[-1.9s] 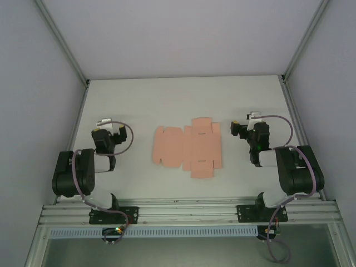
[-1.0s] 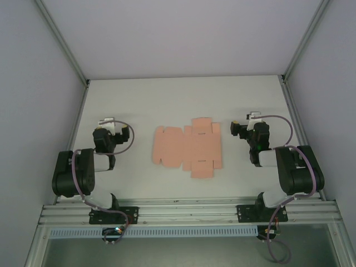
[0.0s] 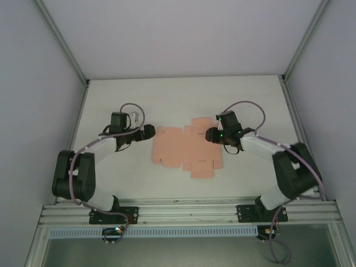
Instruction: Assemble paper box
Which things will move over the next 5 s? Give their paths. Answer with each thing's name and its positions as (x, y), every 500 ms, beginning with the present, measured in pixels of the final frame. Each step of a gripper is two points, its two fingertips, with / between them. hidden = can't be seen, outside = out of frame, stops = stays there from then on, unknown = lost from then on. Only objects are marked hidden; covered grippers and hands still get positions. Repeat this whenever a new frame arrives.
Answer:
salmon paper box: (189, 147) (187, 145) (188, 138) (189, 123) (186, 131) (183, 139) (181, 147) (181, 154) stops
robot's left gripper: (139, 133)/(154, 129) (159, 138)/(167, 134) (167, 131)/(168, 131) (164, 115)/(164, 115) (160, 114)/(161, 114) (141, 123)/(156, 121) (156, 121)/(170, 120) (179, 119)/(187, 118) (182, 122)/(188, 121) (184, 124)/(184, 124) (164, 126)/(176, 126)
robot's right gripper: (207, 135)/(213, 136) (204, 139)/(209, 140) (202, 133)/(211, 135) (217, 129)/(224, 129) (217, 129)/(217, 129) (213, 135)/(213, 135) (208, 139)/(208, 139) (204, 135)/(204, 135) stops

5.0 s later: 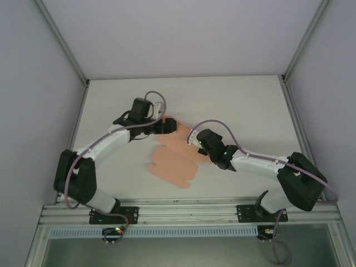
salmon paper box: (179, 152) (179, 152) (179, 150) (179, 149) (180, 152) (181, 152) (182, 151) (186, 149) stops
robot's left gripper: (165, 126)/(177, 125) (149, 136)/(156, 134) (158, 140)/(163, 139) (167, 138)/(172, 137) (172, 140)/(175, 139) (173, 142)/(173, 142) (162, 139)/(174, 139) (134, 126)/(149, 121) (153, 127)/(161, 126) (164, 139)/(170, 140) (166, 136)/(172, 139)
robot's right gripper: (203, 136)/(203, 136) (205, 136)/(205, 136) (204, 134)/(204, 134) (204, 136)/(204, 136) (204, 136)/(204, 136) (204, 137)/(204, 137) (206, 134)/(206, 134) (199, 130)/(199, 130) (198, 128)/(198, 128) (198, 129)/(198, 129) (199, 131)/(199, 131)

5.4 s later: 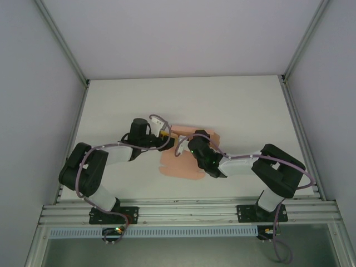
salmon paper box: (187, 150) (186, 151) (184, 152) (182, 154) (184, 156) stops
robot's left gripper: (172, 135)/(177, 139) (173, 134)/(178, 138) (175, 133)/(175, 134) (178, 135)/(178, 135) (182, 136)/(182, 137) (180, 136)/(181, 137) (178, 139)/(180, 141) (179, 140)/(179, 140) (180, 139)/(181, 139) (181, 139)/(182, 140) (181, 135)/(184, 137)
robot's right gripper: (198, 131)/(198, 131) (198, 134)/(198, 134) (196, 141)/(198, 135) (204, 130)/(217, 120) (183, 128)/(194, 122) (181, 129)/(190, 125) (182, 132)/(190, 128) (180, 133)/(190, 129) (180, 133)/(189, 132) stops

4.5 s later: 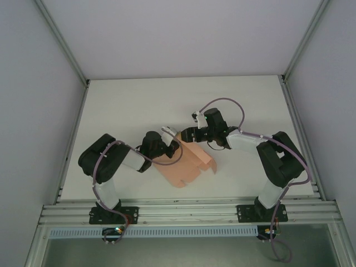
salmon paper box: (183, 159) (184, 157) (185, 156) (185, 155) (186, 154) (178, 151) (182, 152) (185, 152) (184, 151) (182, 146) (184, 143)
robot's left gripper: (181, 140)/(182, 140) (181, 135)/(184, 137) (181, 133)/(181, 133) (181, 134)/(182, 134) (187, 131)/(188, 131) (189, 130)/(189, 130) (187, 129)/(188, 130) (177, 131)/(178, 131) (177, 131)/(178, 131) (174, 129)/(174, 129) (176, 124)/(177, 124)
robot's right gripper: (180, 136)/(189, 134) (180, 135)/(188, 134) (181, 133)/(189, 133) (188, 131)/(197, 132) (199, 129)/(208, 129) (189, 134)/(197, 132) (195, 134)/(206, 131) (212, 137)/(226, 134) (206, 145)/(219, 142) (198, 134)/(216, 134) (206, 135)/(225, 134)

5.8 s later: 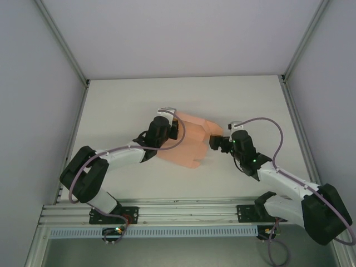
robot's right gripper: (212, 136)/(230, 136) (202, 127)/(220, 126) (203, 129)/(222, 127) (224, 137)/(244, 135) (209, 135)/(224, 131) (194, 129)/(203, 126) (202, 119)/(203, 119) (204, 117)/(205, 117) (191, 122)/(206, 118) (207, 125)/(225, 117) (206, 127)/(214, 123)

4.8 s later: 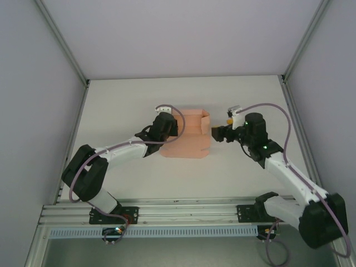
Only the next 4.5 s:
salmon paper box: (186, 133) (188, 131) (190, 130) (192, 128) (195, 129) (196, 129) (195, 130) (190, 135) (184, 148) (183, 158)
robot's left gripper: (173, 120)/(173, 120) (173, 119)/(174, 119) (173, 119)/(173, 119) (175, 118)/(176, 118) (179, 119)/(180, 119) (178, 121)/(179, 121) (179, 119)/(180, 119) (178, 118)/(178, 118) (178, 125)/(178, 125) (183, 148)/(183, 149)
robot's right gripper: (212, 127)/(226, 121) (202, 122)/(207, 119) (199, 117)/(203, 115) (207, 112)/(207, 112) (212, 112)/(212, 112) (208, 117)/(213, 116) (205, 115)/(214, 113) (196, 116)/(215, 110) (228, 125)/(250, 124) (231, 135)/(253, 135)

